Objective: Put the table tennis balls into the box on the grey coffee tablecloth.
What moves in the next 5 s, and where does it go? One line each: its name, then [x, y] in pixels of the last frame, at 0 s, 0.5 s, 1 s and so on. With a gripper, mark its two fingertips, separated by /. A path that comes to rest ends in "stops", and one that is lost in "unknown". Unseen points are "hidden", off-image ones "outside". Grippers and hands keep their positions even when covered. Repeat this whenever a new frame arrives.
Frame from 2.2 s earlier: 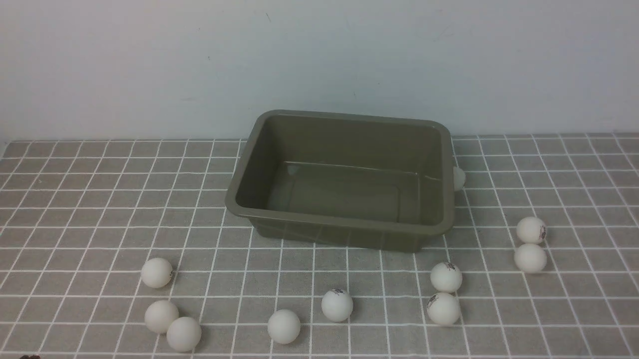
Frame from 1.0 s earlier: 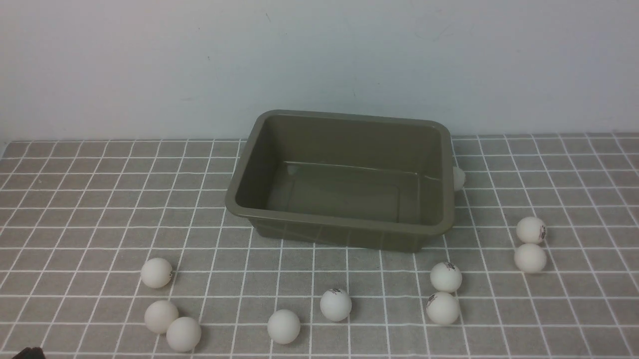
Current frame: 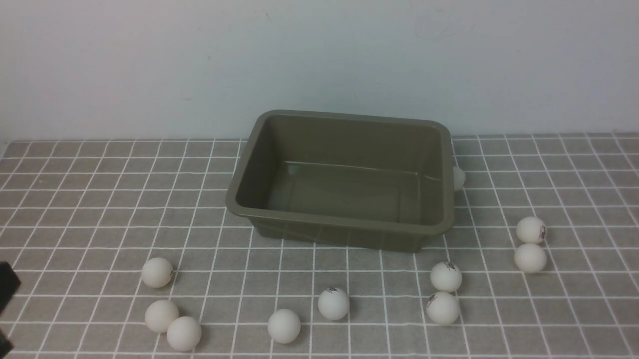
white table tennis ball: [162, 316] [162, 316] [161, 316] [160, 310] [159, 299] [192, 243] [273, 167] [329, 169] [351, 170] [378, 172] [386, 171]
white table tennis ball: [157, 272] [157, 272] hidden hidden hidden hidden [156, 273] [156, 273] [156, 273] [156, 273] [164, 235]
white table tennis ball: [184, 334] [184, 334] [184, 334] [184, 335] [184, 336] [183, 338] [176, 340] [168, 342] [164, 343] stops
white table tennis ball: [530, 258] [530, 258] [530, 258] [530, 258] [530, 258] [530, 258] [530, 258] [532, 253] [535, 239] [461, 183] [377, 164]
robot's left gripper: outside [104, 332]/[104, 332] [135, 292]/[148, 292] [145, 312]/[181, 309] [154, 312]/[179, 307] [162, 234]/[189, 231] [270, 162]/[300, 167] [144, 151]/[148, 152] [103, 238]/[103, 238] [128, 252]/[156, 252] [149, 274]/[174, 274]
robot's right gripper: outside outside outside outside outside outside outside [541, 242]/[584, 250] [515, 263]/[540, 266] [446, 139]/[473, 140] [428, 113]/[473, 104]

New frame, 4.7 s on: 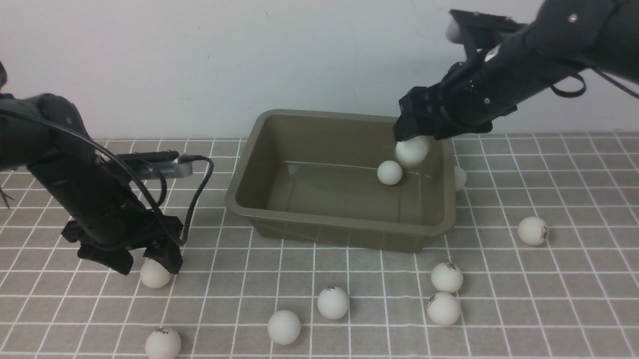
white table tennis ball: [389, 173] [384, 170] [373, 170] [367, 170] [371, 171] [378, 171] [377, 171] [375, 172] [372, 173] [375, 173] [378, 173]
white table tennis ball: [156, 273] [170, 209] [245, 162] [307, 202] [312, 209] [326, 221] [338, 224] [347, 224] [356, 224] stops
white table tennis ball: [163, 344] [162, 344] [162, 344] [163, 344] [164, 343] [163, 344] [189, 295] [221, 233] [254, 172] [319, 181] [384, 190]
white table tennis ball: [443, 309] [443, 309] [443, 309] [443, 309] [443, 309] [443, 309] [443, 309] [443, 310] [443, 310] [418, 261] [392, 211]
white table tennis ball: [411, 150] [354, 173] [316, 180] [305, 187] [346, 201] [390, 227] [402, 233] [407, 233] stops
white table tennis ball: [531, 230] [531, 230] [532, 229] [539, 222] [441, 137] [364, 165] [341, 174] [329, 169] [316, 164] [332, 166] [347, 169]
robot's left gripper: [134, 268]/[175, 268] [149, 249]/[173, 249] [255, 152]/[277, 156] [253, 140]/[267, 143] [109, 237]/[109, 237] [119, 321]/[153, 322] [153, 348]/[179, 353] [198, 156]/[224, 158] [228, 165]/[261, 164] [199, 108]/[199, 108] [215, 284]/[219, 284]
robot's right gripper: [400, 130]/[433, 130] [518, 101]/[539, 96] [563, 207]/[579, 209] [521, 231]/[548, 235] [433, 107]/[456, 108] [382, 133]/[425, 125] [608, 89]/[609, 89] [490, 277]/[507, 275] [427, 310]/[469, 311] [437, 292]/[464, 291] [390, 139]/[425, 135]

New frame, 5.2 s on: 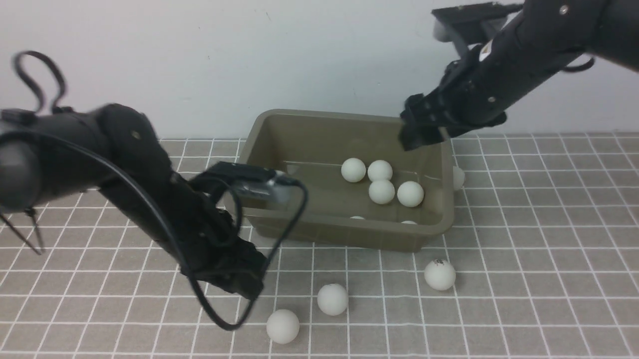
white table tennis ball: [357, 228] [338, 225] [334, 223] [351, 226] [369, 229] [379, 230] hidden [356, 224] [359, 228] [339, 225] [321, 222]
white table tennis ball: [410, 193] [410, 188] [410, 185] [410, 185] [410, 185] [410, 187] [408, 190] [406, 190] [398, 191] [393, 193] [390, 195]
white table tennis ball: [284, 326] hidden hidden hidden hidden hidden [302, 163] [319, 165] stops
white table tennis ball: [332, 299] [332, 299] [332, 299] [332, 299] [332, 299] [331, 299] [327, 298] hidden [272, 192] [271, 181] [269, 175]
white table tennis ball: [381, 191] [362, 193] [358, 196] [377, 199] [396, 202] [406, 206] [404, 210] [402, 210] [395, 212] [390, 214] [387, 215]
white table tennis ball: [439, 274] [439, 274] [435, 257] [424, 213] [414, 169] [407, 143] hidden [317, 219] [314, 220] [299, 217] [286, 216]
white table tennis ball: [408, 233] [409, 233] [409, 233] [410, 233] [410, 233] [410, 233] [409, 233] [406, 234] [387, 234] [366, 232] [348, 230]
white table tennis ball: [453, 178] [453, 178] [453, 178] [453, 178] [453, 178] [453, 178] [453, 178] [453, 178] [445, 175] [407, 159] [366, 148]
olive plastic box: [342, 181] [342, 181] [342, 181] [342, 181] [342, 181] [342, 181] [341, 181] [339, 181] [328, 182] stops
robot's left gripper: [239, 288]/[255, 293] [268, 323]/[291, 338] [295, 178]/[316, 193] [296, 180]/[326, 196] [264, 200]/[264, 200] [315, 286]/[336, 297] [326, 282]/[347, 295] [298, 161]/[320, 171] [237, 194]/[260, 197] [218, 118]/[218, 118] [139, 214]/[139, 214]
robot's right gripper: [409, 140]/[447, 131] [571, 185]/[571, 185] [468, 251]/[483, 250] [422, 279]/[448, 275] [423, 154]/[447, 150] [424, 102]/[461, 93] [570, 149]/[570, 149] [474, 157]/[500, 160] [437, 168]/[466, 168] [449, 181]/[469, 180] [340, 166]/[368, 160]

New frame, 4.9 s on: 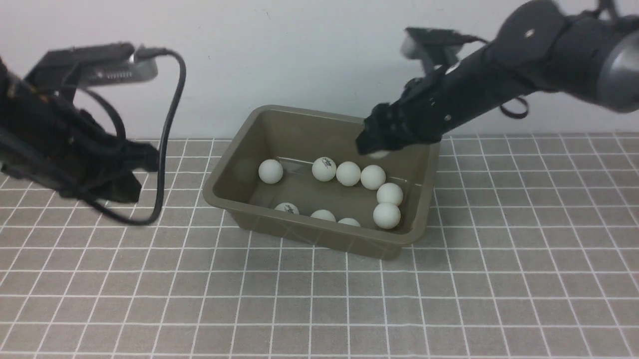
white table tennis ball: [323, 169] [313, 165] [307, 163] [314, 166] [321, 168] stops
white table tennis ball: [271, 172] [264, 187] [260, 200] [263, 203] stops
white table tennis ball: [377, 146] [321, 159] [276, 172] [274, 181] [273, 186] stops
robot's left gripper: [135, 192]/[135, 192] [127, 234]/[127, 234] [105, 217]/[105, 217] [111, 217]/[111, 217] [120, 170]/[120, 170] [1, 176]/[1, 176] outside [1, 281]/[1, 281] outside stops
robot's right gripper: [362, 146]/[384, 143] [365, 197]/[387, 192] [431, 101]/[431, 101] outside outside outside outside outside outside outside outside

